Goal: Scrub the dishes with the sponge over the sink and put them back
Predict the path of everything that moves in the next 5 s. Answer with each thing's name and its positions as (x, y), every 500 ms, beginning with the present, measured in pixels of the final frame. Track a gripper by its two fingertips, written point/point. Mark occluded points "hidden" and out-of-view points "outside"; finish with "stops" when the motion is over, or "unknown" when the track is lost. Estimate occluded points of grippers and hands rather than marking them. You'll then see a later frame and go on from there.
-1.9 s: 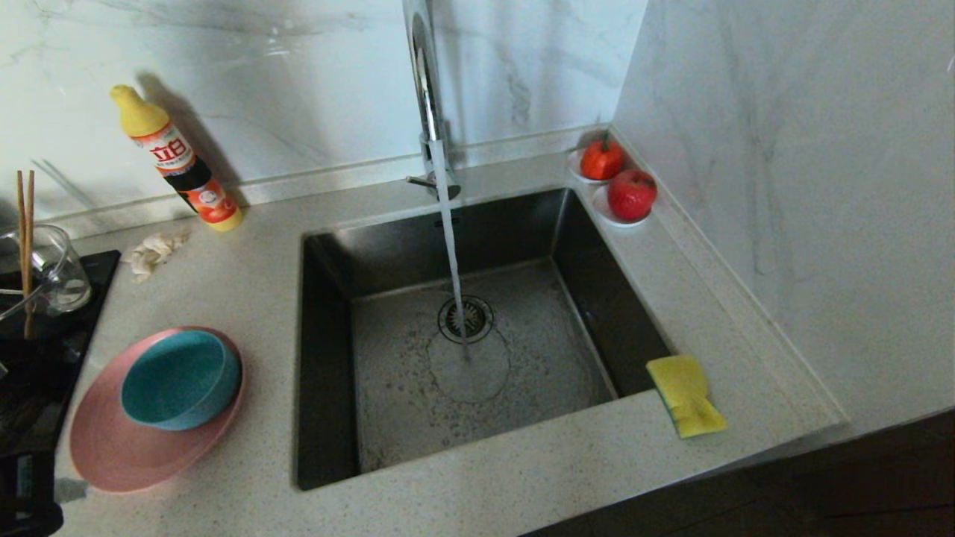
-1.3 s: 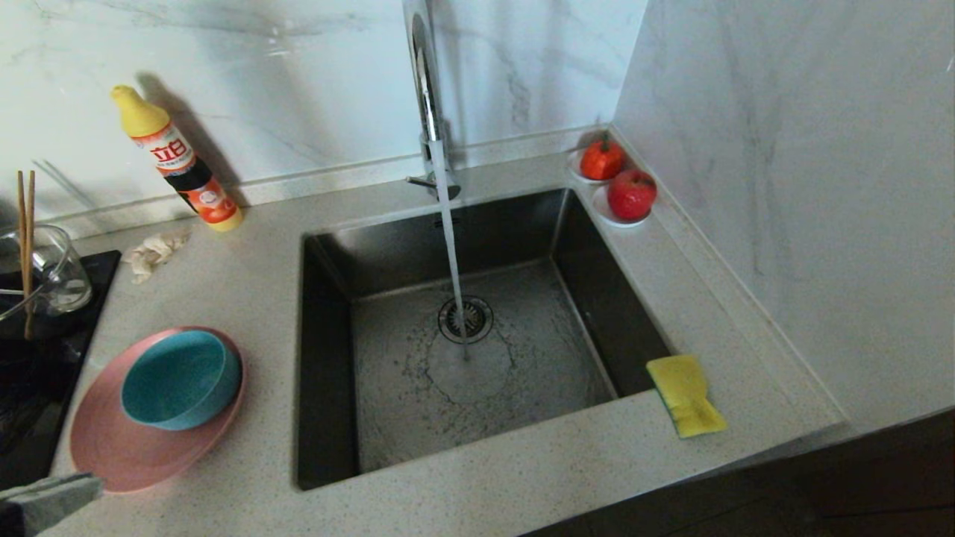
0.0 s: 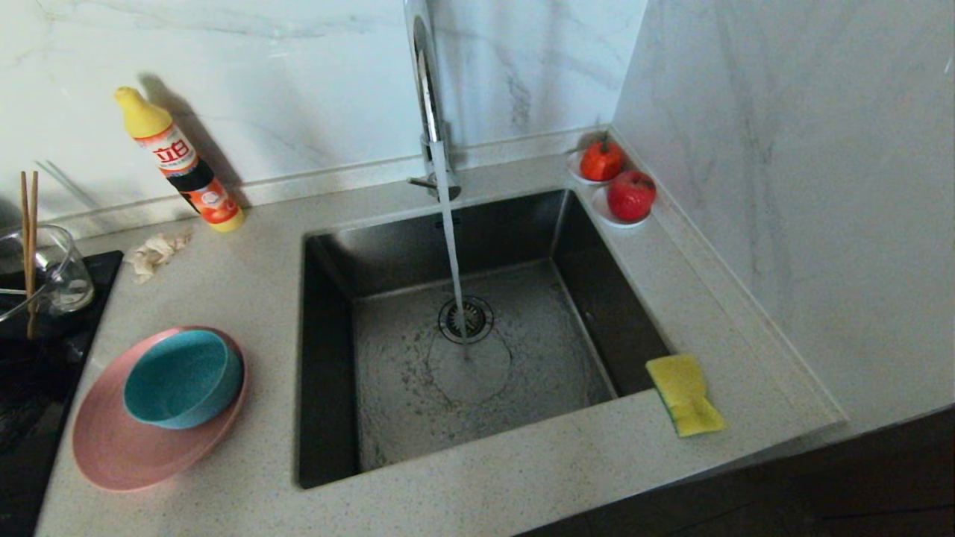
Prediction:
robot's right gripper: outside outside outside outside outside outside (834, 338)/(835, 338) (757, 358)/(758, 358) (737, 389)/(738, 389) (713, 420)/(746, 410) (679, 437)/(737, 423)

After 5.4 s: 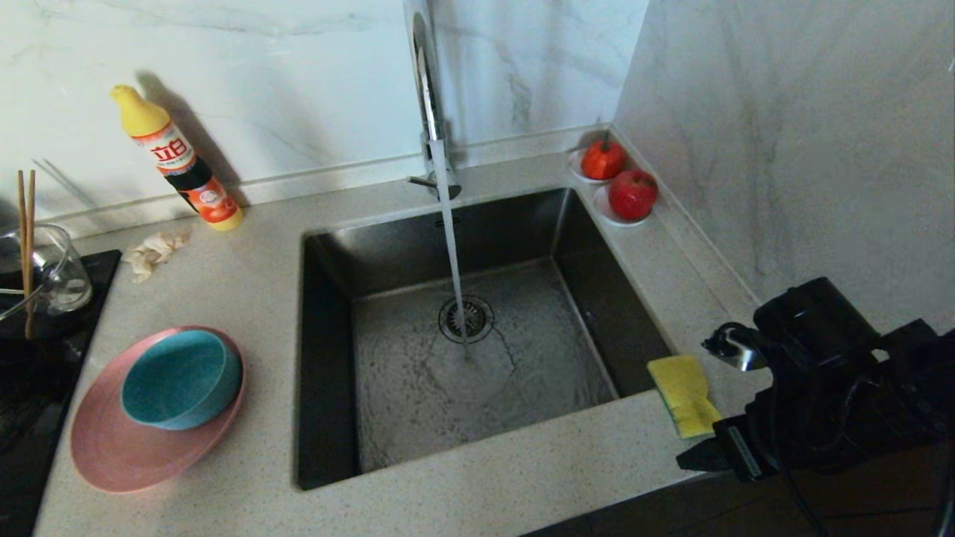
yellow and green sponge: (686, 395) (686, 395) (686, 395) (686, 395) (686, 395) (686, 395) (686, 395) (686, 395) (686, 392) (687, 387) (698, 367)
robot's right gripper: (658, 441)/(723, 427) (641, 424)/(709, 412) (630, 404)/(697, 392) (635, 408)/(705, 391) (643, 420)/(713, 394) (647, 428)/(718, 400) (635, 429)/(705, 399) (628, 421)/(697, 393) (642, 415)/(689, 396) (667, 405)/(669, 404) (679, 386)/(681, 385)

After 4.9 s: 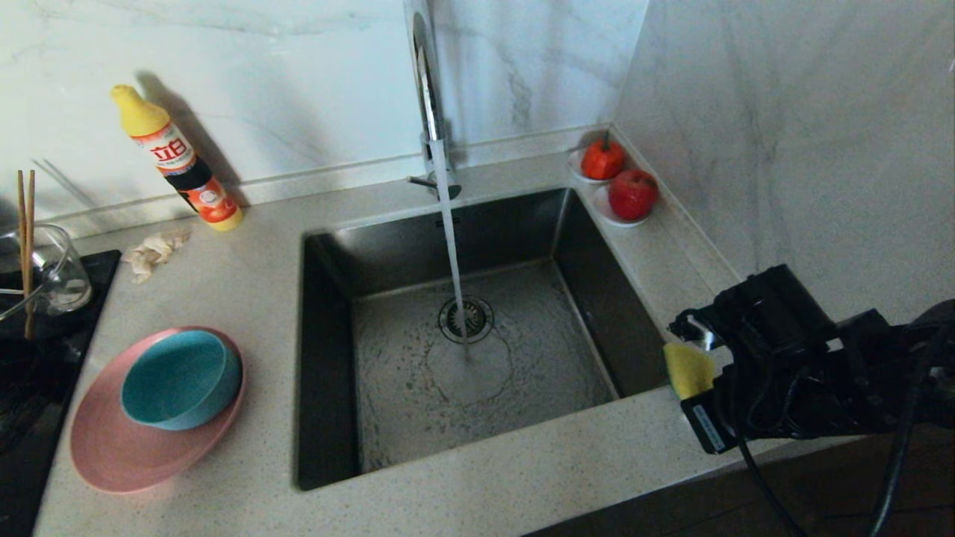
yellow and green sponge: (694, 377) (708, 337) (668, 362) (627, 417) (607, 440) (587, 457) (588, 457) (597, 451) stops
robot's left gripper: outside outside outside outside outside outside outside outside (34, 368)/(36, 367) (86, 380)/(88, 379) (91, 390)/(124, 375)
robot's right gripper: (674, 395)/(675, 395) (695, 357)/(697, 356) (656, 389)/(658, 387) (617, 448)/(619, 445) (598, 478)/(599, 475) (572, 500)/(574, 497) (576, 502)/(578, 499) (587, 486)/(589, 483) stops

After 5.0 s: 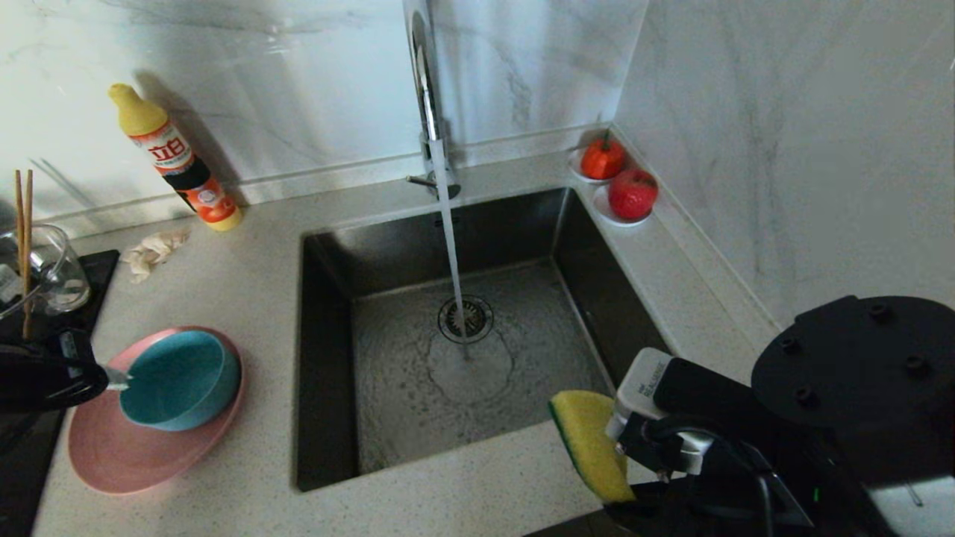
yellow and green sponge: (592, 447) (595, 445) (599, 443) (604, 440) (607, 436) (608, 437) (610, 436) (610, 435) (620, 426) (635, 415) (646, 409)
blue bowl: (182, 379) (182, 379) (182, 379) (182, 379) (181, 379) (177, 375) (169, 354) (168, 293) (233, 253) (321, 258) (385, 271)
robot's left gripper: (91, 390)/(124, 375) (86, 412)/(155, 372) (99, 412)/(176, 364) (106, 421)/(186, 370) (107, 419)/(188, 368) (129, 401)/(166, 378) (144, 380)/(147, 379) (133, 318)/(135, 317) (203, 263)/(206, 262) (304, 281)/(306, 279) (362, 292)/(364, 291)
robot's right gripper: (580, 484)/(582, 481) (582, 483)/(584, 480) (587, 477)/(588, 474) (591, 476)/(593, 474) (596, 473)/(598, 470) (597, 473)/(598, 470) (599, 471)/(601, 469) (598, 471)/(600, 469) (600, 464)/(602, 462) (622, 453)/(624, 451) (629, 447)/(630, 444)

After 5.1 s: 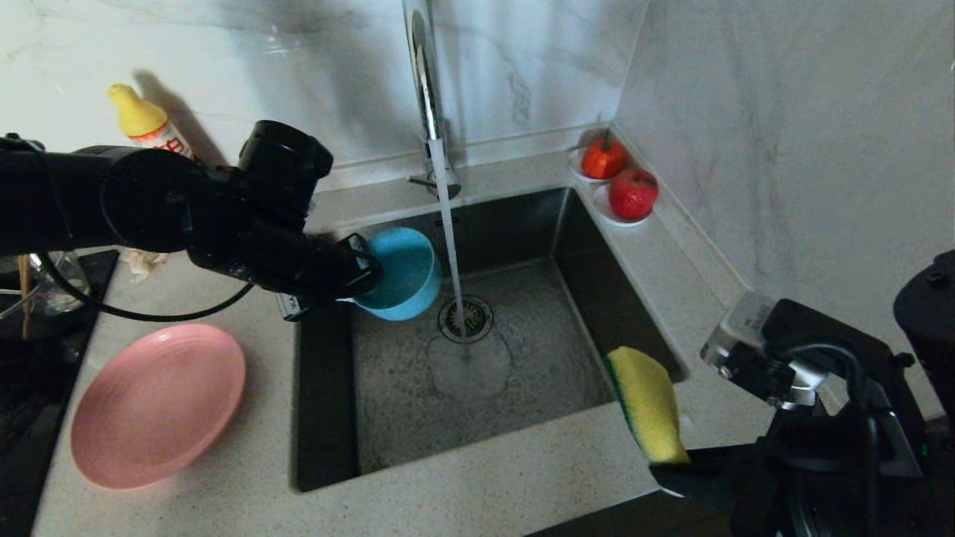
yellow and green sponge: (648, 409) (659, 412) (661, 427) (665, 422) (667, 426) (672, 444) (676, 467) stops
blue bowl: (394, 273) (415, 276) (425, 274) (435, 276) (419, 283) (392, 264) (370, 219) (368, 197) (368, 174) (352, 124) (336, 88)
robot's left gripper: (367, 294)/(369, 292) (389, 295)/(390, 294) (402, 292)/(404, 291) (411, 294)/(413, 293) (396, 306)/(398, 305) (353, 280)/(355, 279) (329, 217)/(332, 217) (327, 175)/(330, 175) (326, 149)/(329, 150) (304, 93)/(308, 94) (286, 45)/(290, 46)
robot's right gripper: (630, 446)/(631, 444) (641, 449)/(642, 447) (643, 464)/(645, 461) (647, 459)/(648, 457) (648, 464)/(650, 462) (651, 479)/(653, 477) (658, 509)/(660, 507) stops

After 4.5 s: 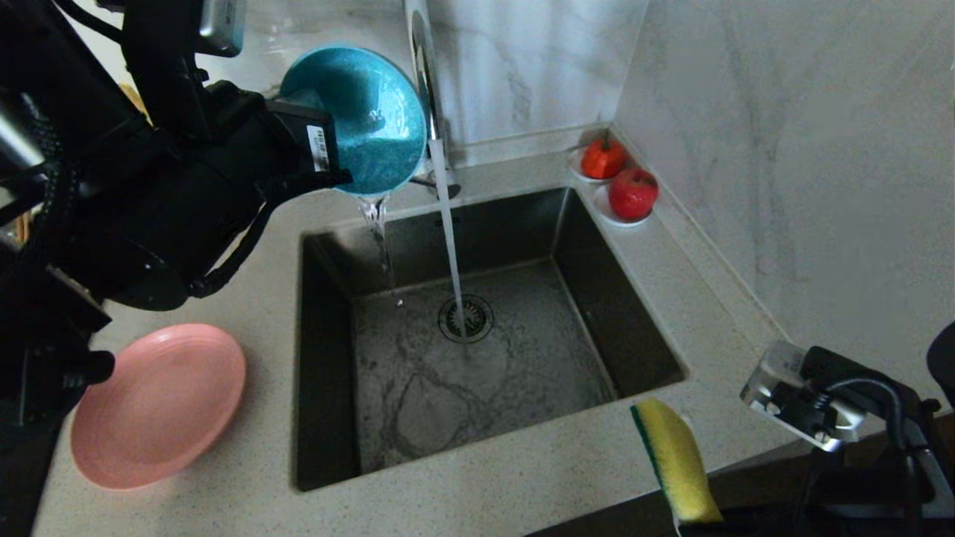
yellow and green sponge: (676, 465) (677, 465) (677, 463) (677, 463) (683, 452) (753, 463) (766, 471) (740, 472) (649, 460) (567, 416) (513, 428)
blue bowl: (351, 121) (335, 86) (320, 55) (319, 67) (369, 174) (417, 261) (456, 288) (492, 292) (491, 272) (453, 277) (449, 261)
robot's left gripper: (303, 89)/(306, 90) (284, 42)/(289, 43) outside (250, 1)/(255, 2) (331, 147)/(334, 148) (390, 234)/(393, 235) (436, 266)/(438, 267) (465, 271)/(468, 271) (437, 249)/(440, 249) (403, 248)/(406, 249) (392, 228)/(396, 229)
robot's right gripper: (657, 507)/(658, 505) (658, 507)/(660, 505) (658, 506)/(660, 504) (658, 506)/(659, 504) (656, 493)/(657, 491) (728, 534)/(727, 530) outside outside outside (527, 495)/(529, 492) (469, 491)/(472, 488)

